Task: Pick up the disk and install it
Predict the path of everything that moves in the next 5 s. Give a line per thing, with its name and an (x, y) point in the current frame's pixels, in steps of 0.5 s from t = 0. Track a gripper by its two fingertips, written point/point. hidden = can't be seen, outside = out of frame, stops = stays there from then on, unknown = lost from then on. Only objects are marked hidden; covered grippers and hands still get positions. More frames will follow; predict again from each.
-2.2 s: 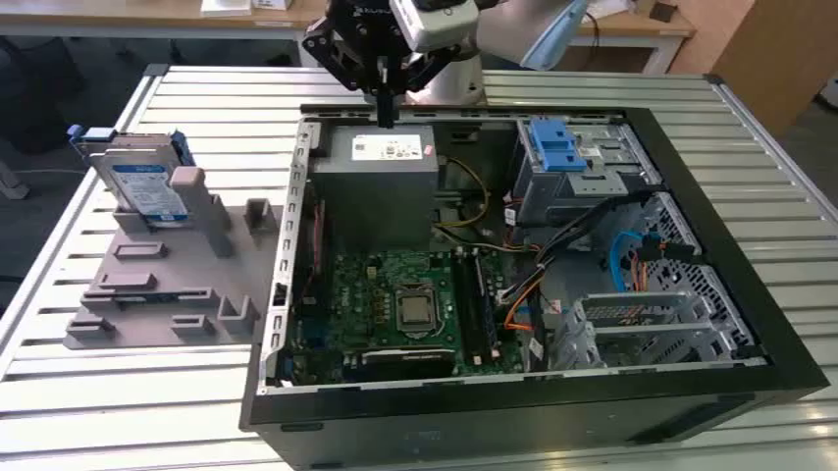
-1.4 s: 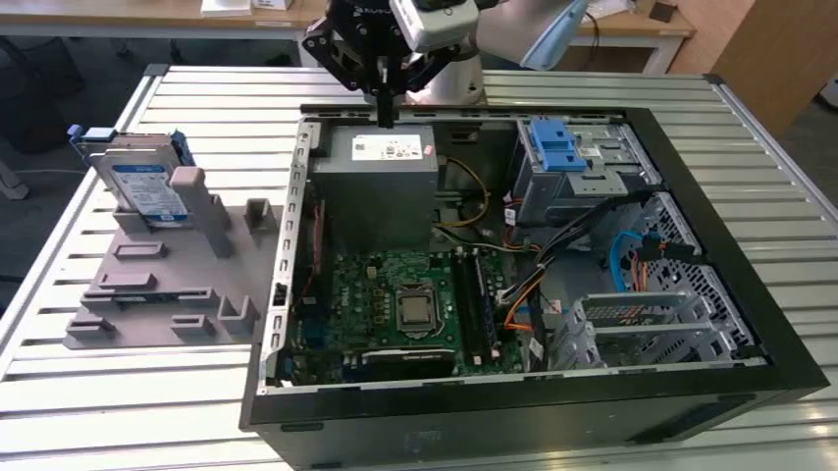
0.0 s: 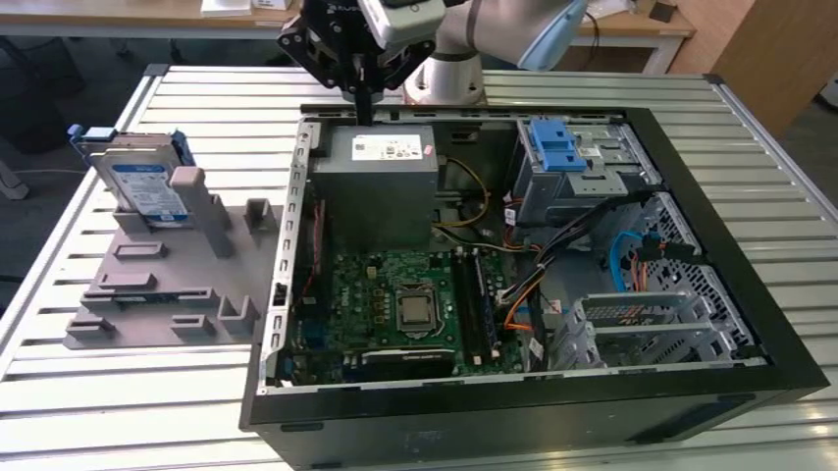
gripper: (373, 125)/(373, 125) (369, 124)/(369, 124) (365, 124)/(365, 124) (361, 124)/(360, 124) (356, 123)/(355, 123) (350, 124)/(349, 124) (345, 123)/(344, 123) (339, 123)/(339, 123) (334, 123)/(333, 123) (329, 124)/(328, 124) (324, 124)/(323, 124)

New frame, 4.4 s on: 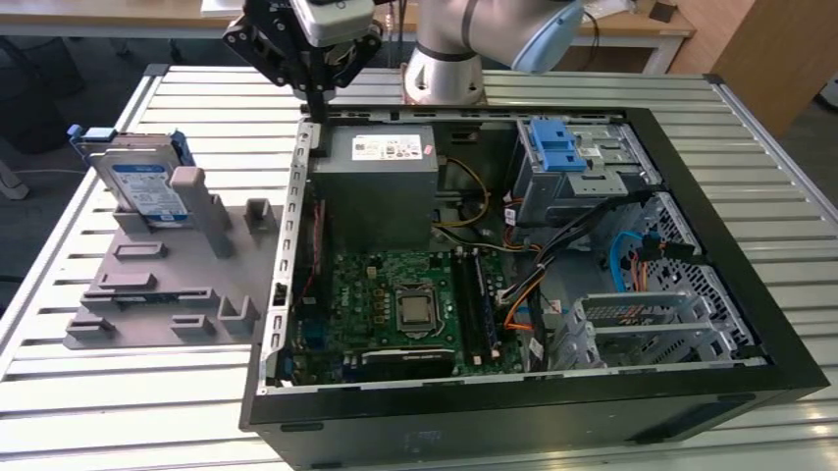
gripper: (330, 124)/(329, 124) (325, 124)/(324, 124) (319, 123)/(319, 123) (314, 123)/(313, 123) (306, 122)/(306, 122) (299, 121)/(298, 121) (295, 120)/(294, 120) (291, 119)/(291, 119) (287, 118)/(286, 118) (282, 118)/(281, 118) (277, 117)/(276, 117)

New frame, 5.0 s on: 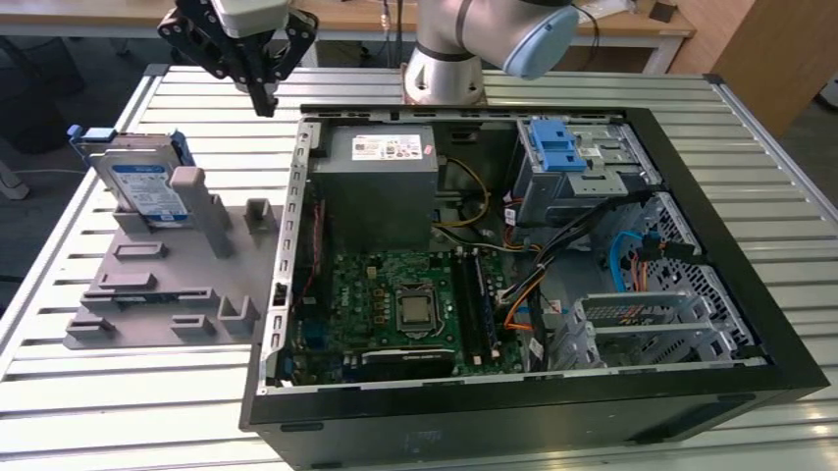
gripper: (277, 117)/(276, 117) (271, 117)/(270, 117) (265, 117)/(265, 117) (261, 116)/(261, 116) (256, 116)/(256, 116) (251, 116)/(251, 116) (246, 116)/(246, 116) (242, 116)/(241, 116) (237, 115)/(236, 115) (231, 115)/(231, 115) (226, 114)/(225, 114)

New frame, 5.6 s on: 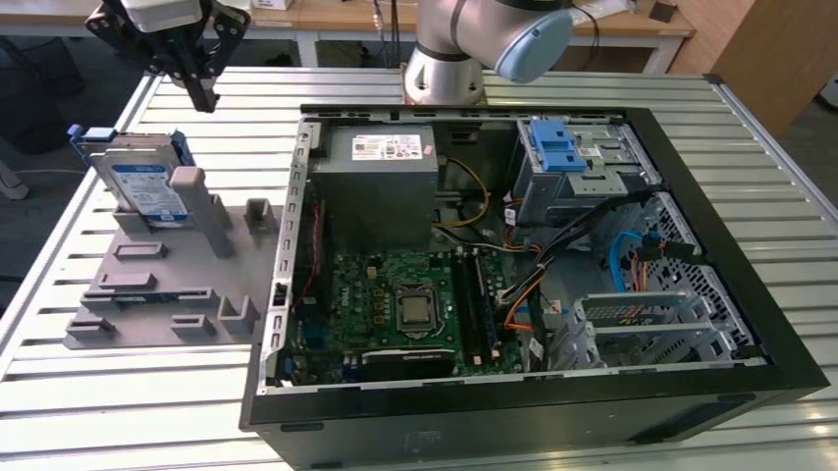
gripper: (219, 114)/(219, 114) (214, 113)/(213, 113) (200, 112)/(199, 112) (180, 112)/(179, 112) (163, 111)/(163, 111) (149, 112)/(149, 112) (134, 113)/(133, 113) (115, 115)/(114, 114) (98, 116)/(98, 116) (88, 117)/(88, 117) (86, 117)/(86, 117)

